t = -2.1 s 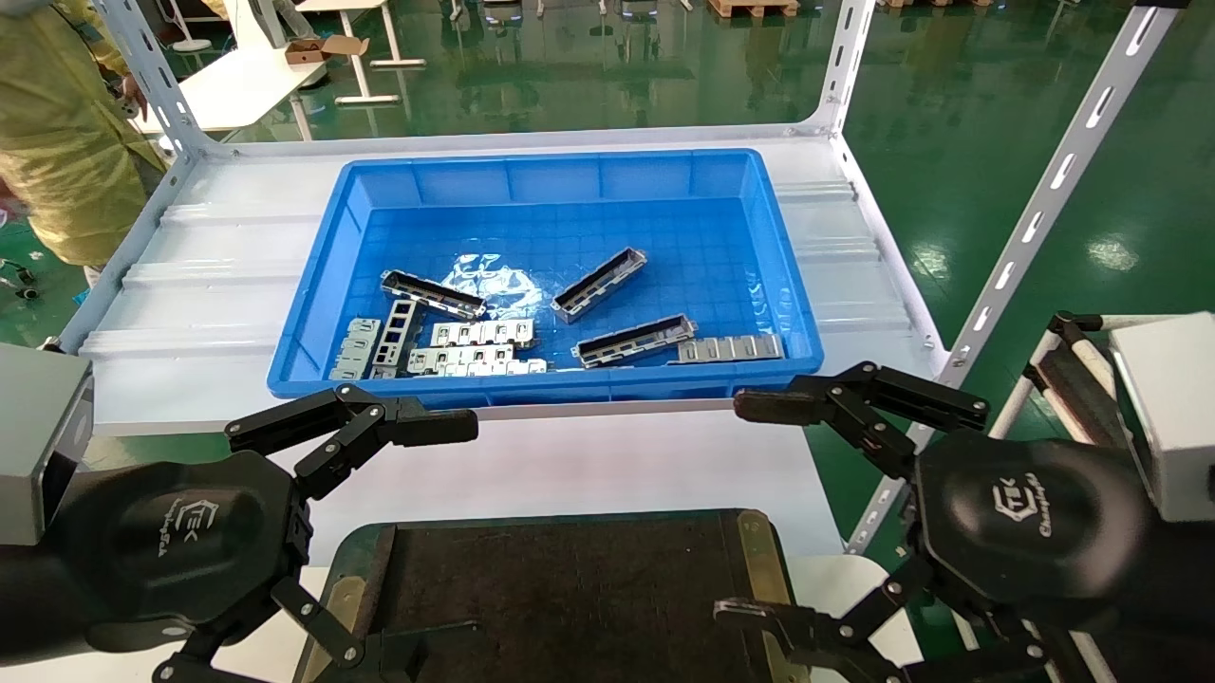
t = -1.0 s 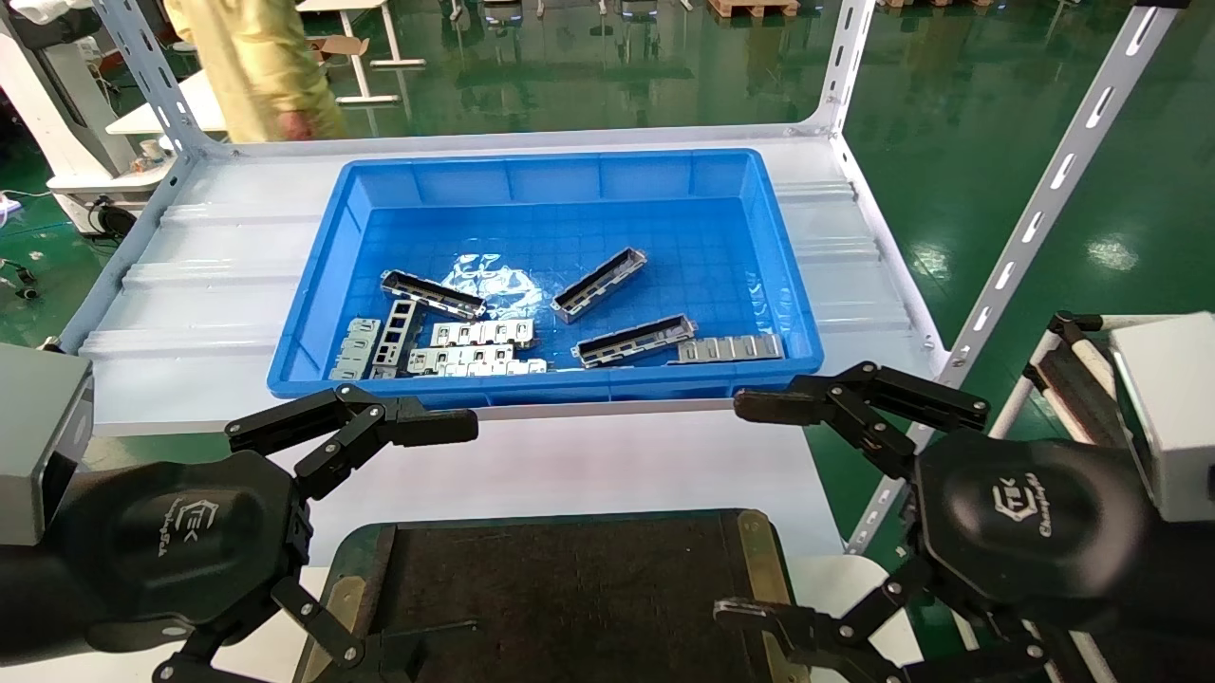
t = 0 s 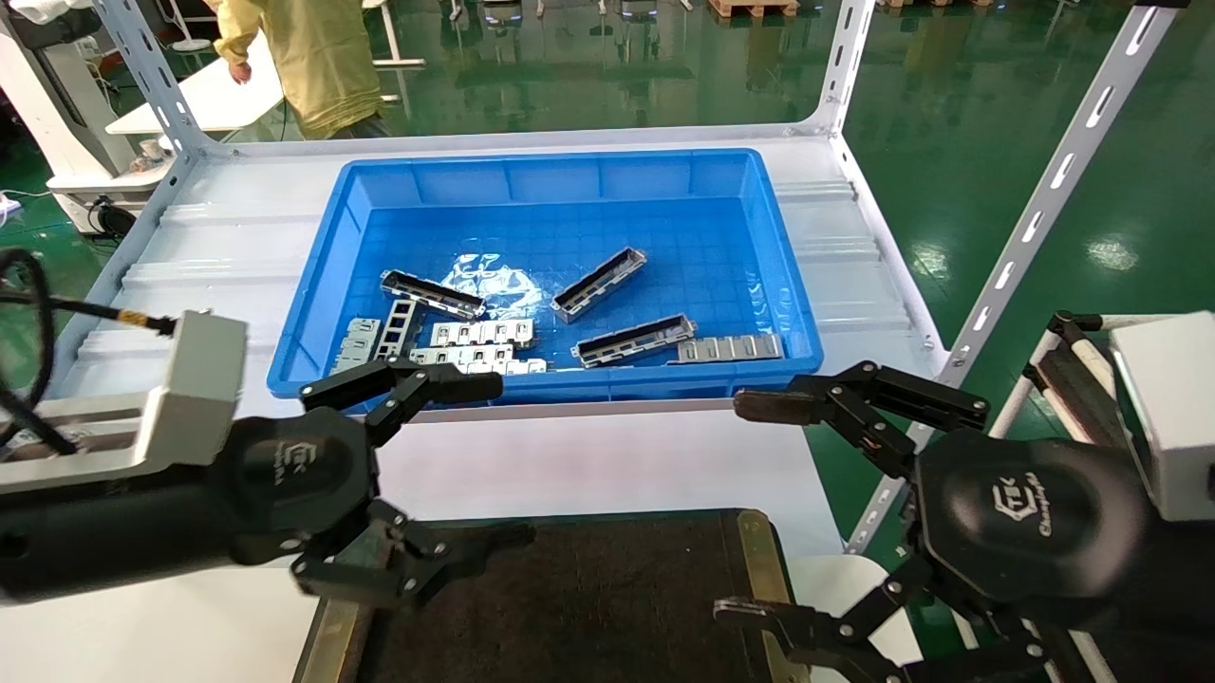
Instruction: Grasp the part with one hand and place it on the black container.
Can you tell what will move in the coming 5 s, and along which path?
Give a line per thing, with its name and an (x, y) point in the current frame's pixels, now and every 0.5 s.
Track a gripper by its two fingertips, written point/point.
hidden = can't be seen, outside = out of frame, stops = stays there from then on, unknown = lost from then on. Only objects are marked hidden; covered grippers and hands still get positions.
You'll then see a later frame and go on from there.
rectangular metal part: (600, 283) (600, 283) (600, 283) (600, 283) (600, 283) (600, 283) (600, 283) (604, 280) (619, 257) (647, 210) (672, 262)
robot's left gripper: (484, 504)/(467, 384) (546, 392)/(512, 308) (590, 327)/(549, 265) (594, 301)/(548, 253) (588, 305)/(540, 261) (590, 309)/(543, 269) (589, 310)/(554, 281) (582, 304)/(565, 291) (595, 268)/(582, 256) (610, 223)/(598, 207) (610, 299)/(601, 278)
robot's right gripper: (743, 582)/(753, 423) (743, 582)/(753, 423) (743, 582)/(753, 423) (743, 582)/(753, 423) (743, 582)/(753, 423) (741, 579)/(751, 425) (729, 558)/(738, 438) (717, 520)/(722, 465) (715, 499)/(717, 484) stops

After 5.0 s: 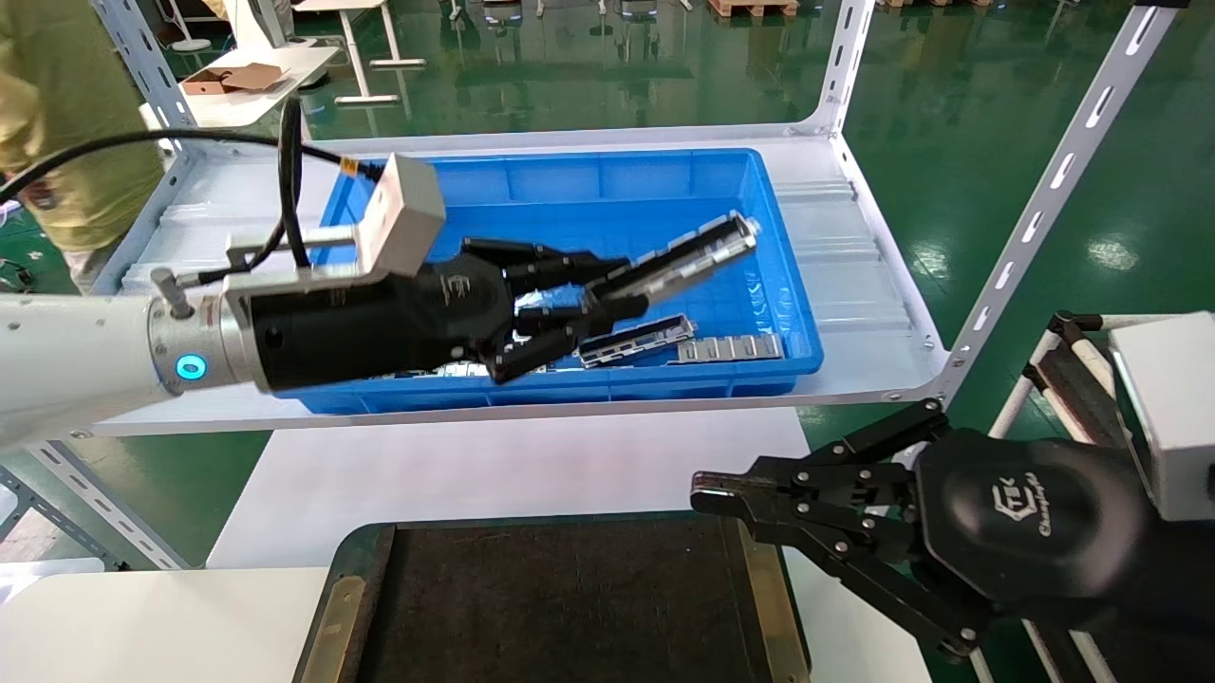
rectangular metal part: (672, 262) (683, 484) (659, 582) (615, 588) (587, 576) (578, 566) (594, 560) (593, 564) (591, 571) stops
robot's left gripper: (610, 299)/(601, 278) (622, 504)/(614, 479) (614, 611)/(603, 591) (592, 620)/(577, 609) (573, 601)/(557, 597) (571, 590)/(555, 589) (588, 583)/(571, 584) (589, 590)/(573, 592) (587, 598)/(571, 600) (588, 600)/(571, 603) (589, 587)/(560, 591)

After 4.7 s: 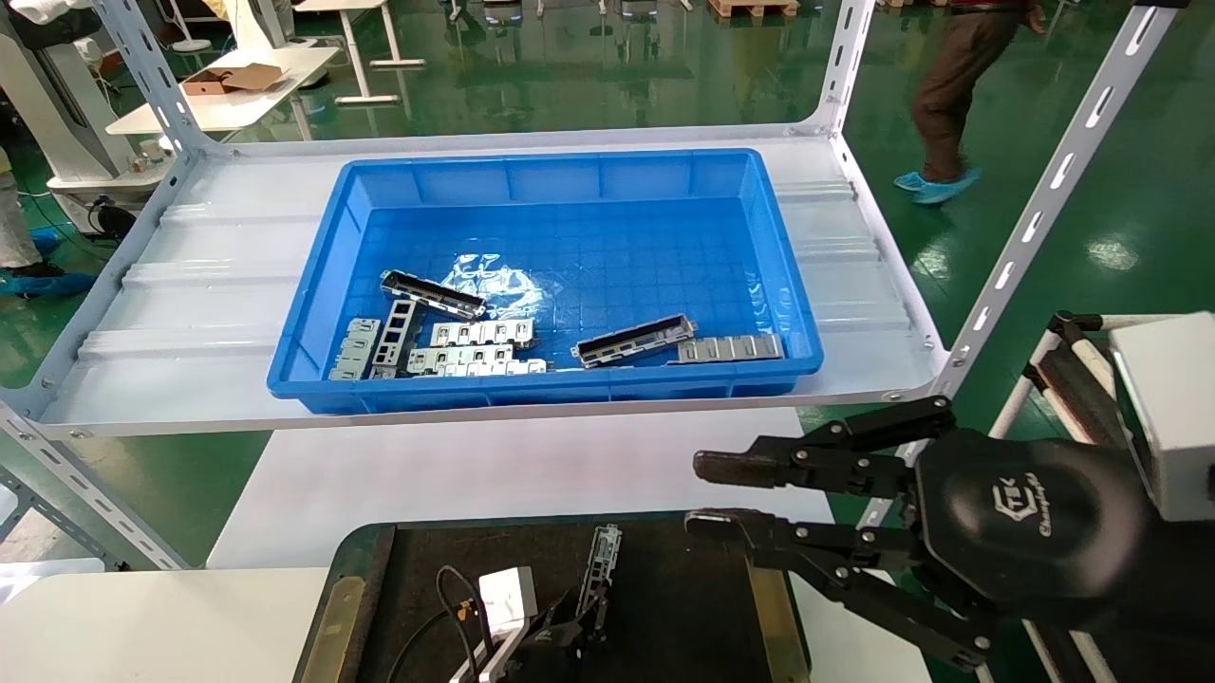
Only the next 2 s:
robot's left gripper: (590, 597)/(570, 600) (586, 579)/(548, 581) (568, 589)/(514, 571) (515, 611)/(464, 566) (456, 634)/(419, 558)
robot's right gripper: (715, 503)/(717, 480) (719, 531)/(726, 457) (734, 568)/(744, 432) (743, 582)/(752, 424) (743, 582)/(753, 423)

